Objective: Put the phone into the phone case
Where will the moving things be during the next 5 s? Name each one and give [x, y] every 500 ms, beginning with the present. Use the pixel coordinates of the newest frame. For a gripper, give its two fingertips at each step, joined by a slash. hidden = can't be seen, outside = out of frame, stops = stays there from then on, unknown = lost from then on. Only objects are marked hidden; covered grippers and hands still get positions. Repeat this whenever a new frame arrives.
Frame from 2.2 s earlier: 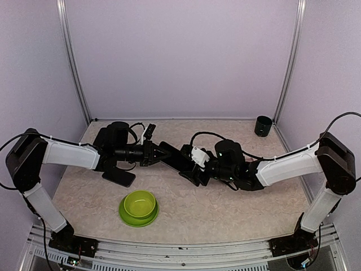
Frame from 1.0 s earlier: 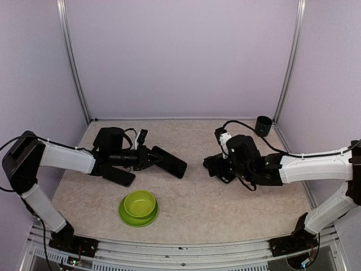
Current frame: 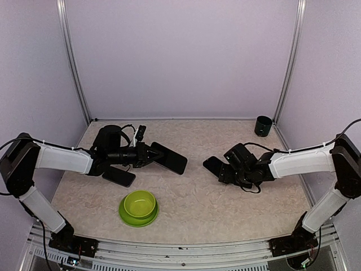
black phone with purple edge: [169, 158] [168, 159] [168, 159] [168, 159] [167, 157] [166, 158] [165, 159] [165, 161] [171, 169] [176, 176] [184, 176]
black phone case: [219, 170] [219, 170] [217, 170] [213, 171] [213, 172] [210, 174] [207, 177] [204, 180] [201, 185] [199, 189] [199, 189]
robot's left gripper: [162, 155]/[162, 155] [162, 155]/[162, 155] [161, 157]/[162, 156] [161, 157]/[162, 156] [160, 155]/[161, 155] [161, 154]/[161, 154] [160, 154]/[160, 153] [159, 160]/[160, 159] [164, 170]/[165, 169] [172, 175]/[173, 174] [179, 175]/[180, 174]
robot's right gripper: [221, 174]/[240, 179] [226, 176]/[240, 180] [225, 173]/[235, 177] [228, 175]/[231, 176] [227, 174]/[230, 175] [226, 173]/[232, 175] [227, 175]/[229, 175] [221, 181]/[221, 181] [217, 188]/[218, 188] [212, 186]/[226, 188] [218, 181]/[235, 184]

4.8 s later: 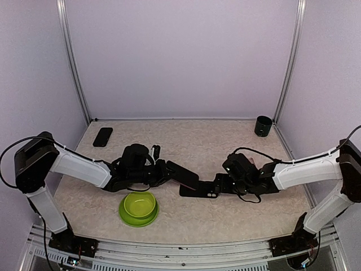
black phone with purple edge: [182, 175] [188, 178] [193, 180] [197, 182] [198, 183] [199, 184] [200, 184] [201, 184] [200, 186] [199, 188] [202, 184]
robot's left gripper: [177, 173]/[178, 172] [184, 176]/[185, 175] [188, 177]/[189, 176] [191, 180]/[192, 179] [191, 181]/[192, 180] [193, 182]/[194, 181] [195, 183]/[196, 182] [196, 183]/[197, 182] [194, 185]/[194, 184] [194, 187]/[195, 186] [196, 181]/[197, 180]
robot's right gripper: [214, 183]/[231, 184] [218, 182]/[234, 185] [212, 184]/[227, 187] [210, 185]/[225, 189] [208, 186]/[222, 190] [206, 185]/[218, 190] [206, 185]/[218, 190] [206, 185]/[218, 190] [209, 184]/[221, 190] [211, 183]/[223, 189] [207, 183]/[217, 188]

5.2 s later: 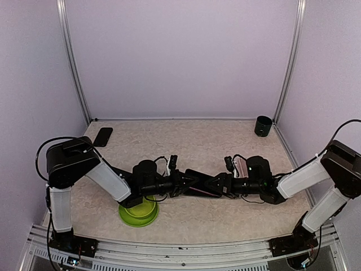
black phone with purple edge: [204, 182] [205, 181] [206, 182] [206, 181] [206, 181] [206, 182] [205, 183] [205, 184] [208, 185] [211, 186] [214, 188]
black phone case: [202, 188] [203, 187] [205, 187] [205, 185] [205, 184] [205, 184] [205, 184] [205, 185] [208, 185] [211, 185] [214, 188]
robot's left gripper: [197, 181]/[198, 180] [198, 181]/[199, 180] [199, 181]/[200, 180] [199, 179]/[200, 178] [199, 180]/[200, 178] [198, 182]/[200, 178] [194, 182]/[196, 177] [186, 179]/[190, 174] [183, 172]/[186, 168] [187, 177]/[190, 175] [193, 181]/[195, 180]
robot's right gripper: [205, 183]/[214, 188] [204, 182]/[210, 187] [206, 183]/[210, 186] [208, 181]/[209, 184] [208, 181]/[209, 183] [208, 182]/[208, 183] [207, 183]/[208, 184] [207, 184]/[208, 185] [209, 186]/[210, 186] [213, 185]/[214, 185] [218, 188]/[218, 187]

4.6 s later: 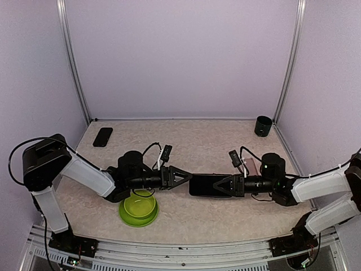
black phone with purple edge: [211, 186] [215, 189] [219, 192] [220, 194] [220, 196] [219, 195] [219, 195] [219, 195] [219, 196] [220, 202] [220, 204]
black phone case: [211, 185] [215, 188] [219, 191] [220, 193] [220, 194] [219, 193] [219, 193] [219, 193] [219, 195] [220, 201] [219, 203]
robot's left gripper: [188, 178]/[191, 176] [193, 182]/[195, 181] [197, 187]/[198, 186] [198, 190]/[198, 189] [198, 192]/[198, 192] [200, 188]/[201, 190] [201, 188]/[200, 188] [201, 186]/[200, 187] [198, 185]/[196, 186] [192, 181]/[191, 182] [192, 183]/[192, 185]
robot's right gripper: [214, 185]/[214, 185] [219, 188]/[219, 187] [222, 192]/[222, 191] [222, 194]/[222, 193] [223, 196]/[223, 195] [223, 195]/[223, 194] [224, 195]/[223, 194] [223, 195]/[223, 193] [224, 196]/[224, 195] [225, 200]/[224, 198] [226, 204]/[225, 202]

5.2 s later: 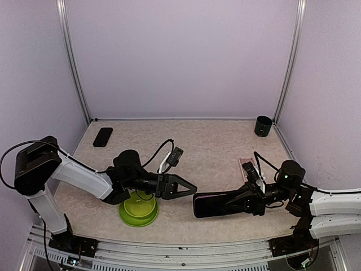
black phone with purple edge: [220, 204] [220, 204] [219, 203] [217, 202] [215, 198] [216, 189] [218, 183] [217, 182] [217, 182] [216, 184] [214, 185]
black phone case: [219, 203] [219, 203] [218, 202] [217, 201] [215, 198] [216, 189] [218, 183] [217, 182] [217, 182] [216, 184] [214, 185]
robot's left gripper: [196, 189]/[195, 191] [197, 190]/[193, 192] [199, 195]/[197, 197] [198, 194]/[198, 195] [196, 187]/[197, 188] [186, 181]/[189, 183] [190, 185]/[192, 187] [193, 184]/[195, 186] [196, 187]/[196, 187] [199, 184]/[200, 186] [199, 185]/[200, 185]
robot's right gripper: [226, 204]/[225, 202] [225, 204]/[224, 201] [223, 201]/[222, 199] [222, 202]/[221, 199] [218, 196]/[218, 195] [220, 189]/[221, 187] [222, 183]/[223, 181] [221, 182]/[221, 181] [222, 183]/[222, 182] [219, 184]/[219, 183] [217, 185]/[217, 184]

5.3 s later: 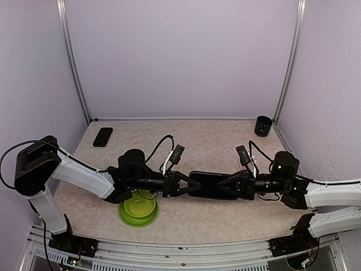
black phone with purple edge: [214, 185] [210, 189] [207, 191] [204, 193] [204, 195] [204, 195] [203, 193] [200, 190] stops
black phone case: [214, 185] [210, 189] [207, 191] [204, 193] [204, 195] [204, 195] [203, 193] [200, 190] stops
robot's left gripper: [199, 185]/[199, 185] [195, 188]/[196, 188] [192, 191]/[193, 191] [191, 192]/[192, 192] [191, 193]/[192, 193] [192, 192]/[193, 192] [189, 190]/[190, 190] [188, 188]/[189, 187] stops
robot's right gripper: [218, 185]/[217, 184] [210, 196]/[216, 181] [201, 211]/[211, 190] [195, 208]/[207, 186] [197, 211]/[203, 193] [195, 204]/[206, 180] [197, 207]/[208, 183] [196, 204]/[209, 180] [197, 203]/[208, 181] [197, 203]/[206, 184] [197, 202]/[209, 180]

